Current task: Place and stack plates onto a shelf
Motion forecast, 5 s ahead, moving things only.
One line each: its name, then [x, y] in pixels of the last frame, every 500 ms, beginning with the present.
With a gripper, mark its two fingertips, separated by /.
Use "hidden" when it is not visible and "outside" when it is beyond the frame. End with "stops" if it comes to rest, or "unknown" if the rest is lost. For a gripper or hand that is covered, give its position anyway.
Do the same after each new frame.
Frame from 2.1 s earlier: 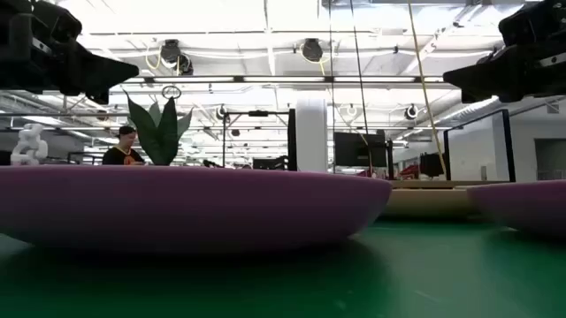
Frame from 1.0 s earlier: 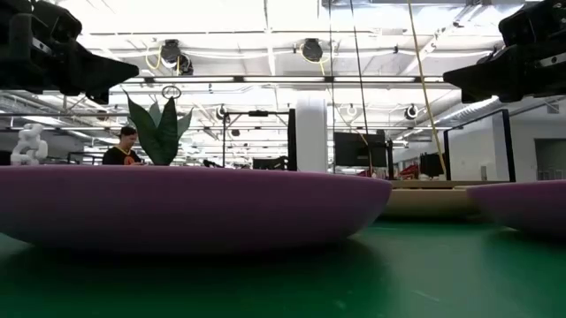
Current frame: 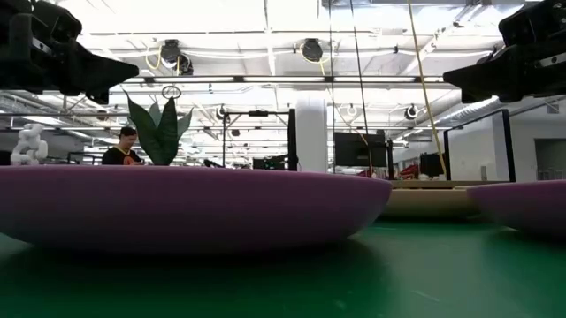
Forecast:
robot's left gripper: [137, 71]/[137, 70] [138, 71]/[137, 71] [137, 71]/[137, 71] [137, 70]/[137, 70] [137, 70]/[137, 70] [140, 68]/[140, 68] [155, 18]/[155, 18] outside stops
robot's right gripper: [450, 89]/[450, 89] [450, 89]/[450, 89] [445, 55]/[445, 55] outside [363, 14]/[363, 14] [399, 32]/[399, 32] [451, 70]/[451, 70] outside outside outside outside

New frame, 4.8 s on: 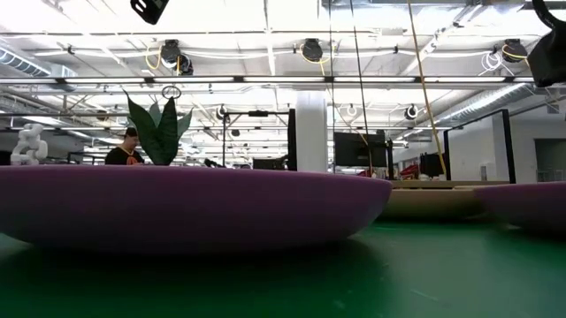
purple plate: [540, 208] [549, 207] [552, 203] [525, 165] [464, 76] [417, 118] [393, 145] [405, 150] [417, 155] [424, 162] [428, 169]
robot's left gripper: outside outside outside outside outside outside outside outside outside [202, 19]/[202, 19] [202, 19]/[202, 19]
robot's right gripper: outside outside outside outside [436, 90]/[436, 90] [413, 112]/[413, 112] [410, 131]/[410, 131] [424, 130]/[424, 130] [437, 137]/[437, 137] [438, 140]/[439, 140] [437, 143]/[440, 141]

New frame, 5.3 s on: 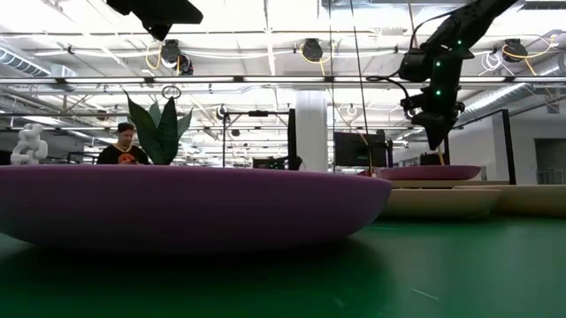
robot's left gripper: [202, 19]/[202, 18] [202, 19]/[202, 18] [202, 19]/[202, 18] [202, 18]/[202, 18] [202, 18]/[202, 18] [193, 35]/[193, 34] [121, 55]/[120, 55] [79, 120]/[57, 105] [66, 178]/[40, 175] [67, 221]/[51, 228] [100, 143]/[98, 144]
robot's right gripper: [435, 144]/[438, 141] [419, 142]/[420, 140] [425, 171]/[426, 171] [435, 173]/[435, 173] [432, 166]/[432, 166] [419, 128]/[419, 128] [414, 100]/[414, 100] [436, 112]/[436, 112] [430, 108]/[430, 108] [435, 103]/[435, 103] [435, 103]/[435, 103]

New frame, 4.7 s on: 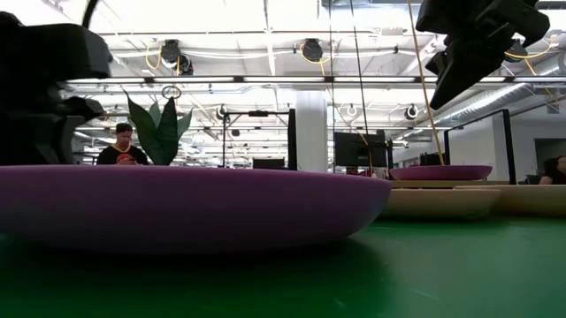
grey plate: hidden [157, 103] [288, 37] [327, 30] [359, 42] [375, 80] [363, 113] [352, 146] [348, 160] [345, 169] [344, 169]
robot's left gripper: [70, 212]/[69, 213] [136, 94]/[135, 94] [278, 33]/[278, 33] [335, 17]/[336, 17] [371, 35]/[372, 35] [393, 77]/[393, 77] [372, 118]/[372, 118] [366, 147]/[366, 147] [354, 158]/[355, 159] [355, 170]/[355, 171] [355, 169]/[355, 171]
robot's right gripper: [435, 103]/[435, 103] [436, 106]/[436, 106] [453, 107]/[453, 107] [455, 57]/[455, 57] [451, 38]/[451, 38] stops

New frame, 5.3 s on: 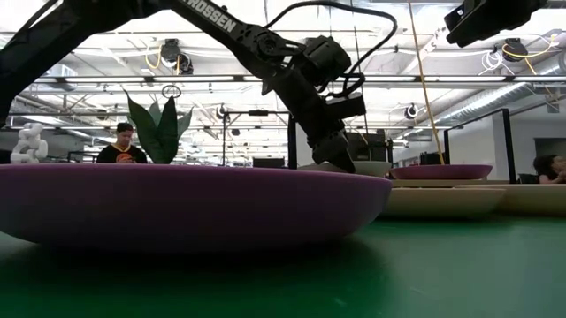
peach plate: [429, 203] [429, 203] [429, 203] [429, 203] [429, 203] [429, 203] [429, 203] [429, 203] [421, 181] [417, 146] [426, 90]
robot's left gripper: [354, 170]/[355, 171] [359, 160]/[362, 167] [358, 118]/[365, 128] [302, 68]/[307, 69] [253, 125]/[253, 128] [234, 111]/[231, 112] [239, 101]/[236, 100] [247, 94]/[246, 91] stops
robot's right gripper: [450, 37]/[450, 37] [451, 38]/[451, 38] [451, 39]/[451, 39] [444, 58]/[444, 58] [450, 108]/[450, 108] [473, 116]/[460, 123] [502, 154]/[479, 156] [505, 204]/[483, 200] [482, 193]/[480, 192] [469, 117]/[469, 117] [456, 78]/[456, 78]

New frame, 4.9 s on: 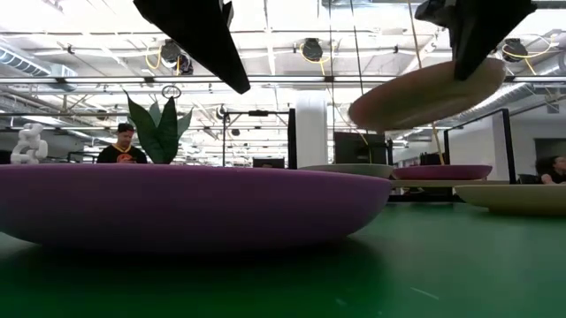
peach plate: [427, 95] [420, 72] [417, 117] [433, 141] [437, 148] [440, 154] [441, 160] [441, 163] stops
robot's left gripper: [246, 91]/[244, 88] [248, 90]/[246, 86] [256, 84]/[255, 78] [256, 84]/[255, 78] [256, 84]/[255, 78] [256, 83]/[255, 78] [256, 83]/[255, 78] [256, 83]/[255, 78] [256, 83]/[255, 77] [244, 91]/[239, 86] [209, 113]/[199, 114]
robot's right gripper: [460, 80]/[460, 80] [424, 64]/[424, 64] [414, 107]/[414, 107] [428, 134]/[428, 134] [434, 146]/[434, 146] [435, 146]/[435, 146] [435, 147]/[435, 146] [434, 147]/[435, 144] [441, 125]/[442, 125] [437, 94]/[436, 100] [466, 82]/[454, 90]

